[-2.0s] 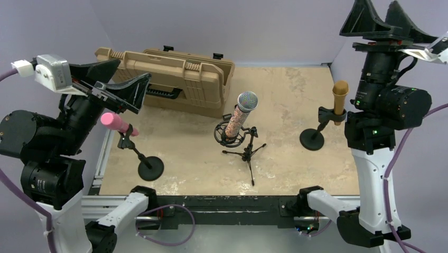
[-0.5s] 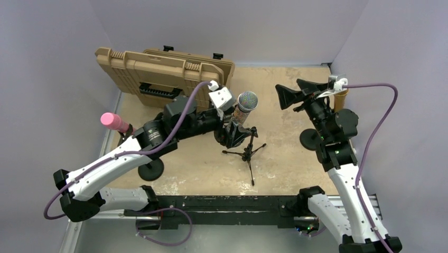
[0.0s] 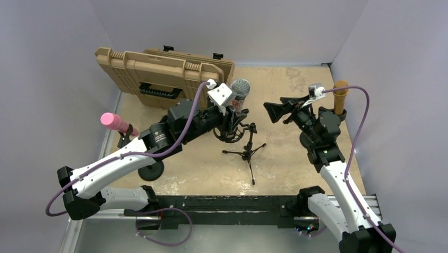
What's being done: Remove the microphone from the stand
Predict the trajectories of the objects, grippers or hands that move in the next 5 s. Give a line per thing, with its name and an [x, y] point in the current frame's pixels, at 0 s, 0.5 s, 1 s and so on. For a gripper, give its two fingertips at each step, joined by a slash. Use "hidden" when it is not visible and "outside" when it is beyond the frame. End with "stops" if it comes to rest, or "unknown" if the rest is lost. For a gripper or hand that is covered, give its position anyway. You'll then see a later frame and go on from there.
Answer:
glittery microphone with silver mesh head: [236, 104] [217, 107] [204, 105] [204, 105] [204, 106] [206, 107] [204, 105] [198, 102] [200, 107] [199, 114] [189, 121]
black tripod stand with shock mount: [239, 143] [224, 144] [214, 143] [214, 143] [214, 143] [215, 145] [212, 148] [207, 151] [206, 153] stops
robot's left gripper: [238, 106]/[245, 114] [219, 107]/[226, 115] [204, 105]/[213, 112] [203, 104]/[212, 111] [204, 106]/[213, 113] [208, 109]/[216, 116] [209, 111]/[216, 119] [196, 107]/[206, 112] [209, 121]/[214, 131] [194, 101]/[204, 106] [199, 118]/[205, 128]
robot's right gripper: [265, 103]/[280, 98] [251, 108]/[265, 102] [227, 128]/[237, 116] [220, 141]/[228, 125] [216, 135]/[223, 125] [216, 131]/[220, 127] [213, 128]/[214, 127] [208, 131]/[210, 130] stops

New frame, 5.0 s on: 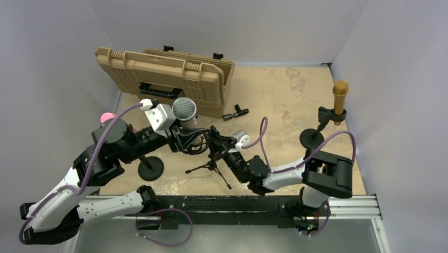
glittery microphone with silver mesh head: [188, 122] [187, 116] [187, 110] [183, 96] [179, 97] [174, 97] [176, 98] [190, 100] [201, 99] [204, 97] [221, 87]
robot's left gripper: [200, 118]/[206, 128] [192, 99]/[202, 103] [199, 115]/[205, 126] [188, 93]/[198, 97] [157, 97]/[166, 102] [167, 95]/[176, 101] [184, 95]/[193, 101] [197, 98]/[206, 103] [213, 104]/[220, 110] [215, 105]/[222, 111] [204, 95]/[223, 109]
robot's right gripper: [206, 133]/[208, 131] [208, 129]/[210, 128] [208, 130]/[210, 129] [211, 127]/[213, 127] [210, 125]/[212, 124] [203, 137]/[217, 131] [205, 146]/[221, 134] [223, 146]/[233, 132] [209, 127]/[221, 108] [203, 127]/[211, 115] [213, 111]/[219, 107]

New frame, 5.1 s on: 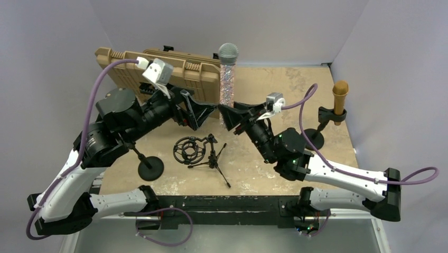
glittery microphone with silver mesh head: [227, 84] [243, 96] [240, 121] [244, 126] [246, 127] [249, 128] [253, 129] [257, 131] [263, 132] [269, 135] [275, 139]
black tripod stand with shock mount: [203, 157] [203, 157] [203, 157] [203, 157] [203, 157] [203, 157] [203, 157] [202, 158] [202, 157] [202, 153] [209, 143]
robot's left gripper: [194, 91]/[216, 105] [182, 93]/[205, 105] [186, 98]/[208, 110] [187, 108]/[208, 120] [191, 112]/[211, 124] [193, 116]/[212, 129] [194, 114]/[213, 127] [195, 114]/[214, 129] [201, 123]/[218, 139] [200, 127]/[216, 141] [197, 125]/[213, 138]
robot's right gripper: [222, 103]/[228, 100] [240, 104]/[247, 105] [237, 133]/[243, 135] [237, 132]/[242, 135] [234, 128]/[246, 136] [232, 119]/[246, 124] [223, 125]/[233, 120] [206, 159]/[213, 149] [209, 154]/[218, 147] [207, 143]/[210, 141] [209, 131]/[211, 129]

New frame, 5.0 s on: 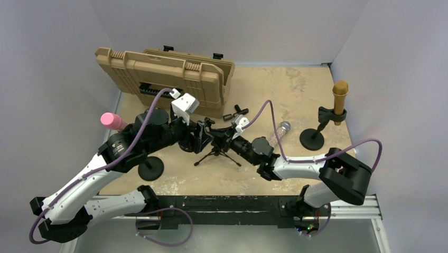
glittery microphone with silver mesh head: [275, 139] [280, 144] [284, 147] stops
black tripod stand with shock mount: [209, 143] [212, 142] [214, 140] [214, 140] [214, 140] [214, 140] [214, 140] [214, 139] [212, 136] stops
robot's left gripper: [197, 125]/[213, 138] [206, 123]/[222, 136] stops
robot's right gripper: [209, 131]/[211, 129] [207, 125]/[215, 117] [208, 140]/[218, 134] [210, 138]/[218, 136] [214, 143]/[219, 142] [214, 141]/[217, 141] [214, 140]/[216, 140] [214, 139]/[215, 139] [209, 132]/[212, 132] [207, 130]/[210, 130] [203, 133]/[211, 132]

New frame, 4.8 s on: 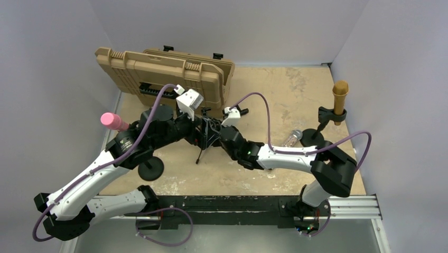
black tripod stand with shock mount: [211, 133] [211, 134] [212, 136] [212, 136] [212, 135] [212, 132] [211, 131] [211, 129] [207, 125] [205, 126] [210, 130]
robot's left gripper: [204, 122]/[220, 134] [205, 124]/[221, 137] [206, 124]/[223, 137] [207, 124]/[223, 137] [205, 124]/[222, 137] [196, 120]/[214, 135] [195, 119]/[213, 134] [198, 119]/[216, 131] stops
robot's right gripper: [207, 131]/[210, 131] [206, 138]/[216, 136] [212, 131]/[216, 131] [210, 139]/[212, 140] [207, 135]/[209, 136] [206, 133]/[208, 134] [206, 129]/[207, 129] [209, 125]/[210, 125] [209, 121]/[211, 121] [203, 124]/[206, 124] [202, 137]/[213, 134]

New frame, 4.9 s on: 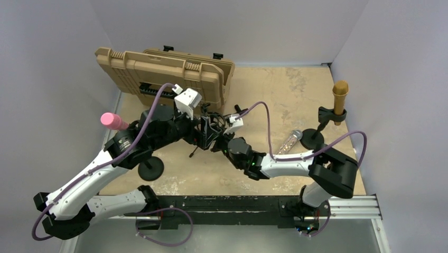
black tripod stand with shock mount: [209, 129] [215, 137] [215, 140] [214, 140] [213, 147] [208, 150] stops
robot's left gripper: [201, 122]/[218, 133] [198, 119]/[215, 131] [198, 114]/[206, 117] [203, 116]/[205, 116] [202, 131]/[202, 131] [199, 122]/[209, 126] [177, 105]/[195, 118] [99, 119]/[125, 124] [104, 120]/[129, 119] [114, 114]/[129, 112] [115, 112]/[129, 108]
robot's right gripper: [199, 134]/[211, 132] [211, 136]/[218, 132] [212, 139]/[218, 135] [213, 141]/[219, 137] [219, 139]/[226, 137] [229, 121]/[237, 123] [222, 110]/[235, 106] [189, 122]/[202, 108] [177, 132]/[189, 116] [161, 136]/[176, 121] [142, 146]/[161, 130]

